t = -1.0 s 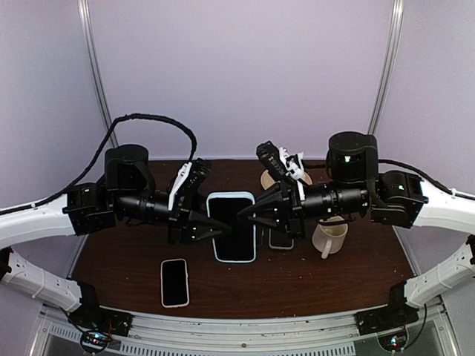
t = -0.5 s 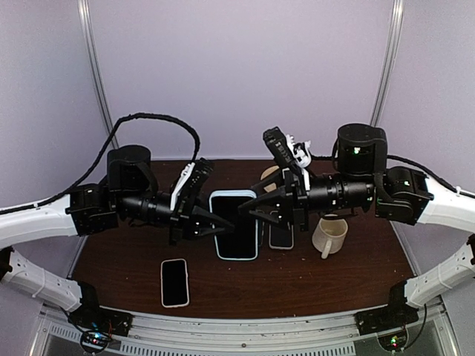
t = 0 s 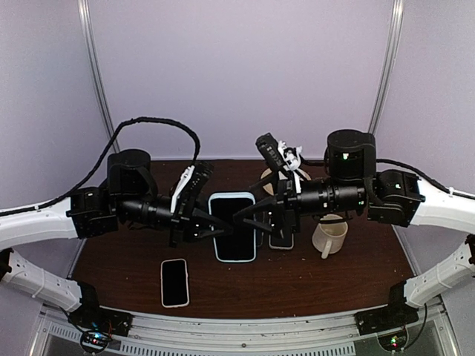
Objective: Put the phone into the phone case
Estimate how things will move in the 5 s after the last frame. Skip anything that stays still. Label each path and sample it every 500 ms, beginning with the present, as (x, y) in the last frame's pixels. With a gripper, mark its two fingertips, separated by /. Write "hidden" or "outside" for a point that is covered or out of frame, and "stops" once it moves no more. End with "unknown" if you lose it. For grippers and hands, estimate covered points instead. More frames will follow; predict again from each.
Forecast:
phone in light blue case: (232, 227) (232, 223) (237, 201) (211, 227) (214, 230) (216, 232) stops
phone in pale pink case: (174, 283) (174, 283) (174, 283) (174, 283) (174, 283) (174, 283) (174, 283) (174, 283) (174, 283) (176, 283) (171, 271)
left gripper: (232, 228)/(229, 234) (231, 223)/(227, 228) (195, 182)/(189, 190) (187, 201)/(181, 209) (186, 203)/(180, 211) (180, 221)/(174, 231) (182, 261)/(173, 273) (191, 280)/(161, 281) (195, 286)/(155, 284) (193, 287)/(159, 286) (186, 275)/(155, 274)
right gripper: (234, 217)/(239, 222) (239, 235)/(244, 240) (245, 201)/(248, 210) (217, 225)/(221, 232) (220, 225)/(225, 233) (222, 225)/(229, 230) (221, 212)/(227, 224) (233, 230)/(241, 247) (238, 237)/(246, 255) (239, 238)/(247, 256) (241, 236)/(250, 254)

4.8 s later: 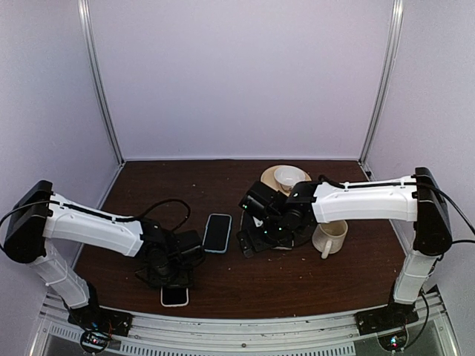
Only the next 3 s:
phone in pale pink case: (174, 282) (163, 251) (181, 231) stops
left gripper: (190, 286)/(159, 286) (179, 254)/(148, 252) (195, 232)/(168, 228) (194, 233)/(165, 230) (195, 224)/(156, 221) (158, 195)/(154, 206) (147, 201)/(146, 218)
right gripper: (239, 238)/(248, 257) (246, 231)/(255, 248) (266, 211)/(275, 229) (270, 213)/(279, 230) (281, 210)/(288, 226) (347, 193)/(350, 208) (365, 203)/(365, 220)

